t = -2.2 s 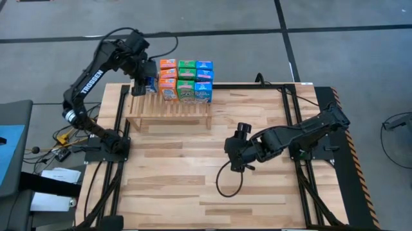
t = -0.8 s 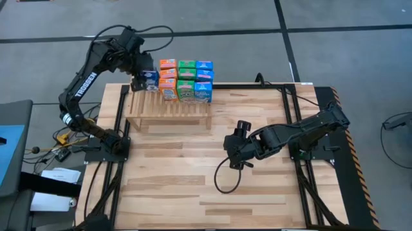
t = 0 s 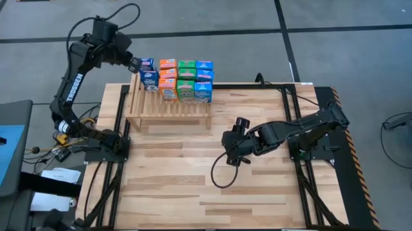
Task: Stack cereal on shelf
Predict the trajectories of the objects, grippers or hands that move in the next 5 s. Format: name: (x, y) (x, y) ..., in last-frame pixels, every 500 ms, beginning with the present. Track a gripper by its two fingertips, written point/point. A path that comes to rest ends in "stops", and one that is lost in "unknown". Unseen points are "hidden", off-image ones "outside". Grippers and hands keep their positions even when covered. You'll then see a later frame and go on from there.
robot's left gripper: (132, 56)/(132, 56) (135, 66)/(135, 66) (141, 70)/(141, 70) (136, 50)/(136, 50) (146, 47)/(146, 47) (152, 56)/(152, 56) (155, 60)/(155, 60) (152, 52)/(152, 52) (143, 56)/(149, 67) (137, 64)/(145, 77) (139, 65)/(146, 78)
robot's right gripper: (224, 146)/(228, 133) (223, 145)/(227, 133) (223, 145)/(226, 133) (222, 144)/(226, 132) (222, 145)/(226, 133) (222, 145)/(225, 133) (222, 145)/(225, 133) (224, 145)/(227, 133) (250, 158)/(246, 141) (252, 156)/(247, 140) (249, 158)/(245, 143)

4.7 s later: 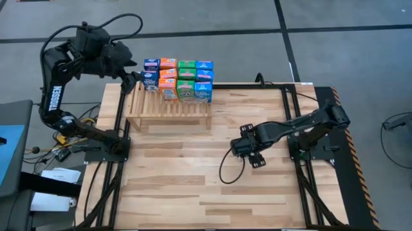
dark blue cereal box: hidden hidden (241, 150) (228, 147) (206, 142) (187, 133) (181, 129) (182, 127) (182, 124) (171, 114) (149, 100)
robot's left gripper: (137, 64)/(145, 77) (140, 66)/(146, 79) (150, 75)/(151, 88) (159, 91)/(160, 102) (179, 107)/(178, 120) (181, 112)/(179, 127) (186, 118)/(184, 132) (188, 119)/(186, 133) (186, 120)/(186, 128) (172, 106)/(173, 113) (150, 97)/(152, 104)
robot's right gripper: (251, 156)/(246, 140) (248, 156)/(246, 144) (246, 156)/(245, 148) (235, 153)/(234, 144) (212, 144)/(212, 136) (192, 136)/(192, 127) (187, 132)/(188, 123) (186, 132)/(186, 122) (186, 131)/(187, 121) (194, 122)/(196, 110) (199, 118)/(200, 106)

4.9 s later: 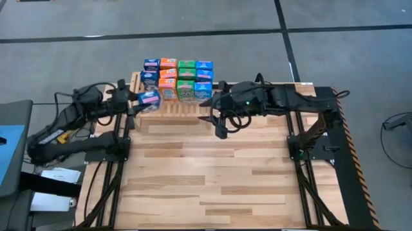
dark blue cereal box: (149, 101) (149, 98) (145, 101) (147, 96) (148, 92) (149, 92) (147, 94) (145, 94) stops
robot's left gripper: (151, 97)/(153, 103) (148, 94)/(150, 99) (146, 95)/(147, 100) (147, 93)/(148, 98) (148, 88)/(150, 93) (150, 89)/(151, 94) (148, 87)/(151, 94) (145, 84)/(150, 93) (134, 80)/(142, 90) (119, 89)/(129, 99) (129, 99)/(129, 99)
robot's right gripper: (199, 118)/(200, 106) (199, 115)/(201, 103) (199, 114)/(201, 102) (198, 109)/(201, 98) stops

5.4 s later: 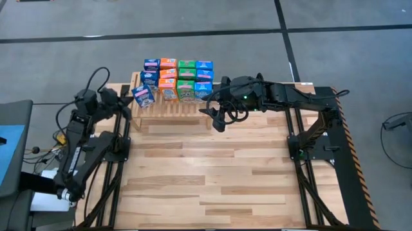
robot's left gripper: (134, 97)/(134, 97) (137, 93)/(137, 93) (139, 91)/(139, 91) (134, 93)/(134, 93) (140, 96)/(140, 96) (141, 96)/(141, 96) (144, 96)/(144, 96) (136, 89)/(136, 89) (124, 96)/(124, 96) (140, 114)/(140, 114) (146, 116)/(146, 116)
robot's right gripper: (200, 110)/(203, 99) (200, 111)/(203, 99) (200, 111)/(203, 99) (201, 111)/(204, 100) (201, 111)/(204, 100) (194, 116)/(197, 105) (186, 124)/(188, 113) (187, 122)/(189, 110) (243, 84)/(248, 71) (260, 103)/(263, 94) (257, 119)/(260, 112)

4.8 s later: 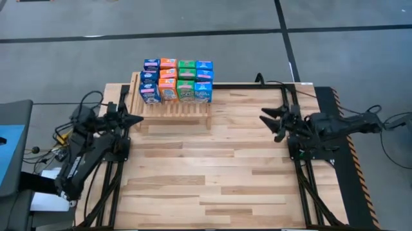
robot's left gripper: (144, 117)/(144, 117) (155, 124)/(155, 124) (159, 133)/(159, 133) (160, 134)/(160, 134) (160, 138)/(160, 138) stops
robot's right gripper: (259, 116)/(261, 108) (256, 121)/(260, 115) (255, 126)/(259, 120) stops

